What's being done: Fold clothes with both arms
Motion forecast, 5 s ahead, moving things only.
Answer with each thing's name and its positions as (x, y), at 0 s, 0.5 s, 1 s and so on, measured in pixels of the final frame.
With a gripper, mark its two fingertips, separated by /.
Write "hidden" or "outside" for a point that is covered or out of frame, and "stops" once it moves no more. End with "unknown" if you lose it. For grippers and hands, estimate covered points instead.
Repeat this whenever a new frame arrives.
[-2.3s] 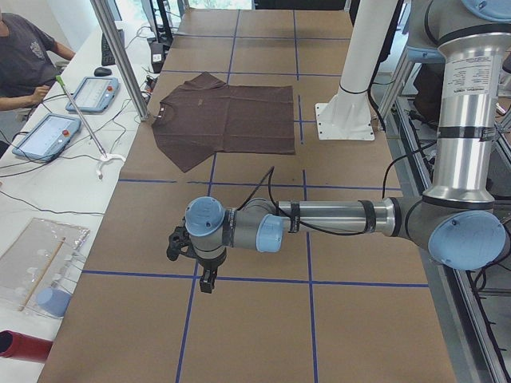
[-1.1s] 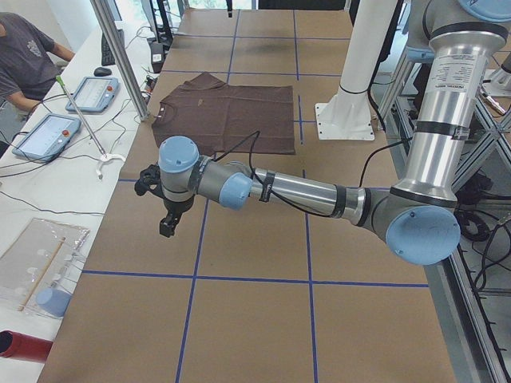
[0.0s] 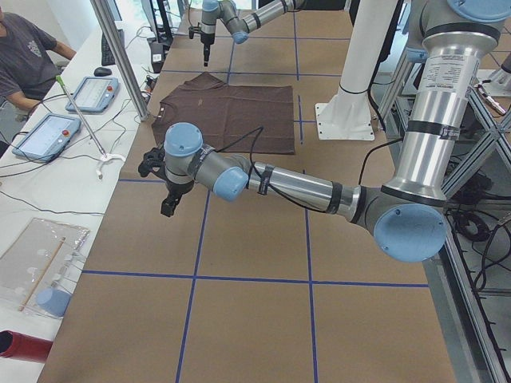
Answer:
robot's right gripper: (206, 67)/(206, 60) (207, 72)/(208, 64) (206, 75)/(206, 67) (206, 76)/(207, 68) (206, 76)/(206, 72) (205, 74)/(205, 74) (205, 75)/(205, 73) (206, 76)/(206, 68) (206, 77)/(207, 69) (206, 77)/(207, 72) (205, 75)/(205, 75)

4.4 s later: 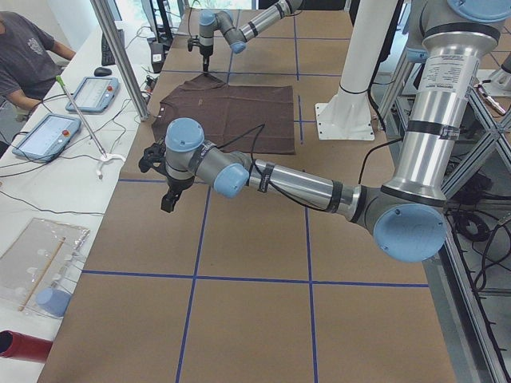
robot's left gripper: (170, 209)/(185, 187) (170, 209)/(184, 187) (170, 209)/(185, 187) (170, 209)/(185, 187) (168, 204)/(182, 182) (182, 165)/(189, 144) (186, 161)/(188, 142) (185, 168)/(186, 151) (184, 173)/(184, 157) stops
robot's right gripper: (206, 77)/(207, 71) (205, 75)/(205, 75) (200, 78)/(200, 78) (200, 93)/(200, 92) (201, 98)/(200, 92) (212, 88)/(212, 79) (225, 67)/(226, 60) stops

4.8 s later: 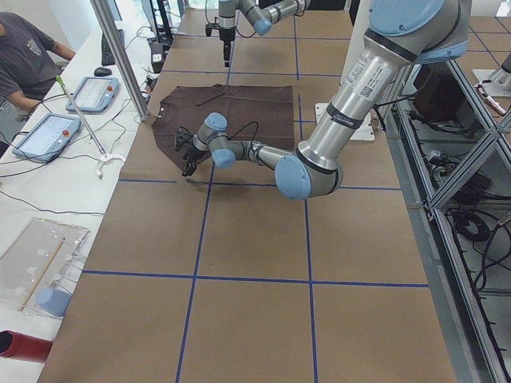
robot's left gripper: (184, 176)/(185, 160) (185, 175)/(185, 163) (184, 173)/(185, 165) (183, 162)/(183, 162) (181, 134)/(181, 134) (187, 114)/(187, 114) (190, 115)/(190, 106) (209, 114)/(208, 98) (231, 118)/(232, 101) (236, 116)/(238, 98) (236, 116)/(238, 98)
robot's right gripper: (227, 68)/(228, 61) (227, 68)/(228, 61) (227, 68)/(228, 61) (227, 68)/(228, 61) (227, 68)/(227, 60) (227, 67)/(227, 60) (227, 67)/(228, 60) (233, 68)/(234, 61) (265, 78)/(266, 71) (286, 88)/(288, 81) (290, 90)/(291, 82)

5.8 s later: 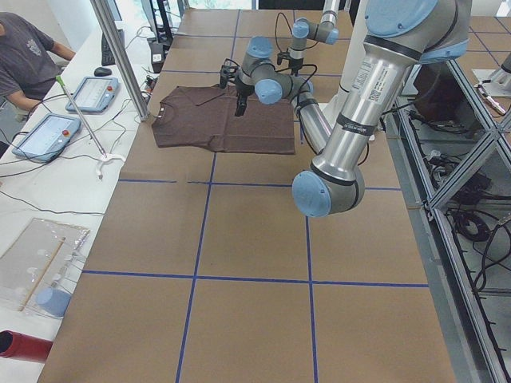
robot's left gripper: (236, 116)/(238, 99) (236, 117)/(238, 99) (236, 117)/(237, 100) (236, 118)/(237, 101) (237, 120)/(238, 103) (263, 130)/(258, 113) (293, 143)/(284, 129) (295, 153)/(286, 140) (296, 157)/(287, 144) (297, 159)/(288, 148) (295, 157)/(291, 151)
robot's right gripper: (291, 92)/(293, 86) (292, 92)/(293, 86) (292, 92)/(293, 87) (292, 90)/(292, 89) (291, 89)/(291, 89) (290, 87)/(290, 87) (287, 85)/(287, 85) stops

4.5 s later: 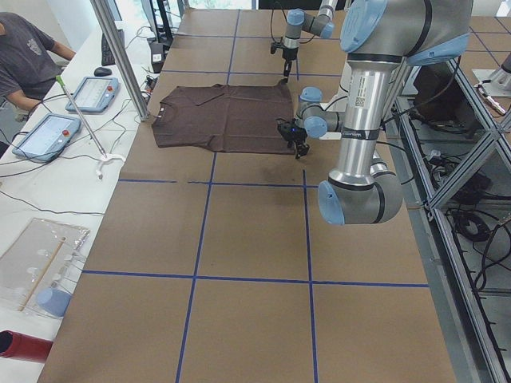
dark brown T-shirt: (224, 118) (224, 118) (227, 118) (232, 119) (238, 119) (252, 121) (249, 123) (240, 124) (231, 126) (227, 126) (225, 126)
robot's left gripper: (297, 159)/(289, 148) (295, 157)/(291, 151) (294, 154)/(292, 152) (293, 148)/(293, 148) (308, 137)/(307, 137) (327, 127)/(327, 127) (305, 126)/(305, 125) (274, 127)/(274, 127) (240, 132)/(240, 131) (215, 147)/(214, 147) (204, 144)/(204, 144)
robot's right gripper: (285, 84)/(285, 83) (285, 83)/(285, 83) (285, 83)/(285, 83) (285, 83)/(285, 83) (293, 77)/(294, 76) (308, 67)/(308, 67) (288, 73)/(288, 73) (252, 71)/(252, 71) (229, 71)/(230, 71) (214, 74)/(214, 73) (207, 76)/(207, 76)

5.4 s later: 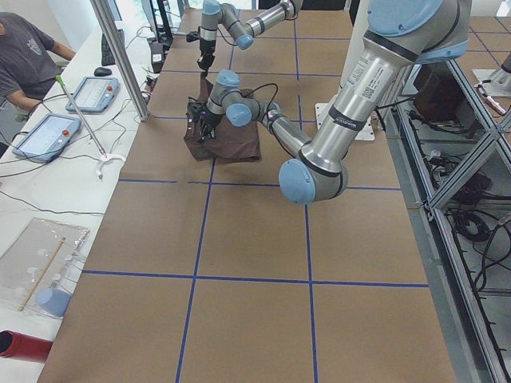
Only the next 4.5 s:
dark brown T-shirt: (224, 126) (223, 126) (223, 127) (223, 127) (223, 128) (223, 128) (223, 128) (226, 125) (230, 123) (234, 121)
robot's left gripper: (201, 142)/(201, 142) (197, 143)/(197, 142) (196, 143)/(196, 142) (196, 144)/(196, 142) (200, 145)/(194, 132) (201, 139)/(195, 123) (202, 136)/(196, 120) stops
robot's right gripper: (205, 78)/(205, 78) (201, 80)/(201, 80) (200, 80)/(200, 80) (200, 81)/(201, 80) (204, 82)/(211, 78) (234, 90)/(240, 85) (246, 93)/(250, 88) (246, 92)/(248, 90) (248, 91)/(248, 91) (267, 86)/(267, 85)

